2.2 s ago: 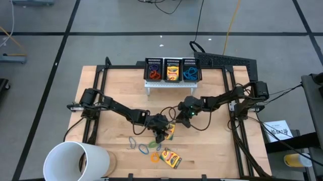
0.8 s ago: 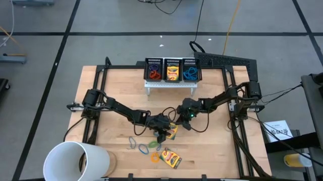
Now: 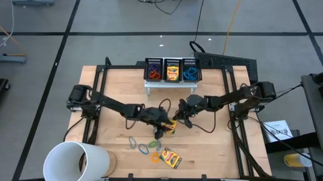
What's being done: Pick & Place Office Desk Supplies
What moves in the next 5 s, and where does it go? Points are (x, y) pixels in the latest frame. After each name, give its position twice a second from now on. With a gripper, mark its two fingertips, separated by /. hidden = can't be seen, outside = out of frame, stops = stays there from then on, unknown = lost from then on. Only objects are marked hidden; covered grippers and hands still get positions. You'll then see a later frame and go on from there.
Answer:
yellow crayon box: (170, 126) (169, 116) (172, 104) (173, 86) (174, 71) (175, 72) (175, 74) (174, 76) (174, 76) (173, 74) (173, 72)
robot's left gripper: (171, 124)/(171, 130) (169, 112)/(169, 119) (163, 102)/(164, 108) (159, 92)/(160, 99) (154, 88)/(156, 94) stops
robot's right gripper: (173, 119)/(173, 119) (174, 114)/(174, 114) (180, 103)/(180, 103) (181, 82)/(181, 82) (180, 67)/(180, 67) (181, 70)/(181, 70) (180, 72)/(180, 72) (180, 73)/(180, 73) (179, 75)/(179, 75) (179, 73)/(179, 71) (178, 67)/(179, 62)

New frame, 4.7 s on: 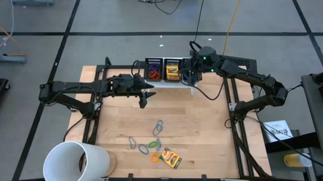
blue hair tie: (159, 125) (159, 125) (159, 125) (159, 125) (159, 125) (159, 125) (159, 125) (159, 125) (159, 125) (160, 124) (165, 116)
robot's left gripper: (154, 87)/(156, 93) (154, 87)/(156, 93) (153, 86)/(155, 91) (151, 86)/(153, 91) (151, 95)/(153, 100) (146, 110)/(147, 116) (151, 115)/(153, 121) (158, 120)/(160, 125) (157, 121)/(159, 125) (158, 122)/(158, 122) (164, 112)/(164, 112)
robot's right gripper: (178, 72)/(178, 68) (179, 66)/(180, 60) (177, 69)/(178, 64) (190, 83)/(191, 77) (192, 96)/(193, 91) (194, 105)/(193, 101) stops

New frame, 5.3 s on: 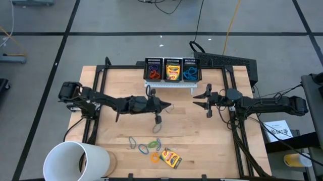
blue hair tie: (170, 108) (174, 106) (177, 103) (178, 104) (179, 104) (180, 105) (182, 104) (182, 100) (182, 87) (191, 71) (193, 68)
robot's left gripper: (171, 105)/(171, 105) (175, 100)/(175, 100) (178, 100)/(178, 100) (184, 101)/(184, 101) (184, 101)/(184, 101) (183, 99)/(183, 101) (174, 96)/(176, 103) (160, 91)/(162, 98) (151, 91)/(153, 98) (146, 90)/(149, 96) (147, 90)/(149, 96)
robot's right gripper: (193, 102)/(193, 98) (192, 102)/(192, 98) (188, 104)/(187, 97) (183, 107)/(183, 101) (183, 104)/(183, 103) (183, 104)/(183, 104) (183, 103)/(183, 103) (182, 99)/(182, 99) (180, 90)/(180, 90) (188, 72)/(188, 72) (191, 68)/(192, 67)

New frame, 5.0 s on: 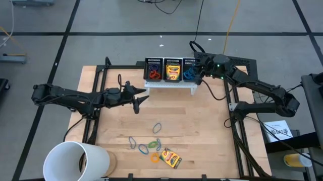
robot's left gripper: (147, 90)/(149, 96) (147, 90)/(149, 96) (147, 90)/(149, 96) (147, 90)/(149, 96) (147, 90)/(149, 96) (147, 90)/(149, 96) (147, 90)/(149, 95) (148, 105)/(149, 111) (135, 126)/(136, 132) (128, 135)/(131, 141) (130, 134)/(130, 135)
robot's right gripper: (191, 68)/(192, 67) (190, 70)/(193, 66) (189, 72)/(193, 67) (189, 74)/(192, 69) (191, 73)/(195, 68) (190, 88)/(190, 83) (195, 116)/(190, 110) (198, 120)/(193, 114) (198, 119)/(194, 113) stops

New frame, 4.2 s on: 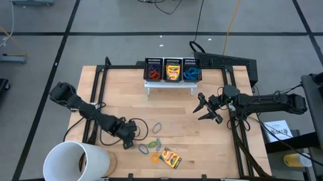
blue hair tie: (132, 142) hidden hidden hidden (171, 105) (179, 107) (181, 109) (181, 108) (181, 106) stops
robot's left gripper: (130, 132)/(132, 138) (128, 134)/(130, 140) (130, 133)/(131, 134) (144, 118)/(144, 118) (165, 101)/(165, 101) (181, 102)/(181, 102) (182, 104)/(182, 104) (181, 103)/(181, 103) (181, 103)/(181, 103) stops
robot's right gripper: (198, 119)/(193, 113) (198, 119)/(193, 113) (196, 117)/(192, 111) (196, 117)/(192, 111) (195, 115)/(192, 109) (186, 109)/(185, 103) (182, 111)/(180, 104) (181, 114)/(178, 106) (179, 109)/(178, 103) (179, 107)/(179, 105) (179, 107)/(179, 107)

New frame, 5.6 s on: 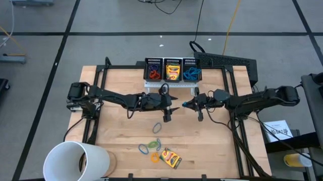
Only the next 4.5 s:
blue hair tie: (185, 104) (190, 101) (193, 89) (191, 67) (192, 66) (191, 72) stops
robot's left gripper: (178, 99)/(179, 108) (160, 91)/(162, 100) (146, 85)/(151, 93) (145, 85)/(150, 92) (145, 86)/(150, 92) (145, 86)/(150, 92) (148, 93)/(151, 100) (154, 117)/(153, 125) (147, 141)/(145, 149) (146, 140)/(144, 148)
robot's right gripper: (182, 105)/(182, 105) (188, 103)/(188, 103) (190, 90)/(190, 90) (189, 69)/(189, 69) (189, 67)/(190, 66) (188, 69)/(191, 65) (184, 86)/(184, 79) (190, 106)/(188, 100) (191, 107)/(189, 102) (191, 107)/(189, 103)

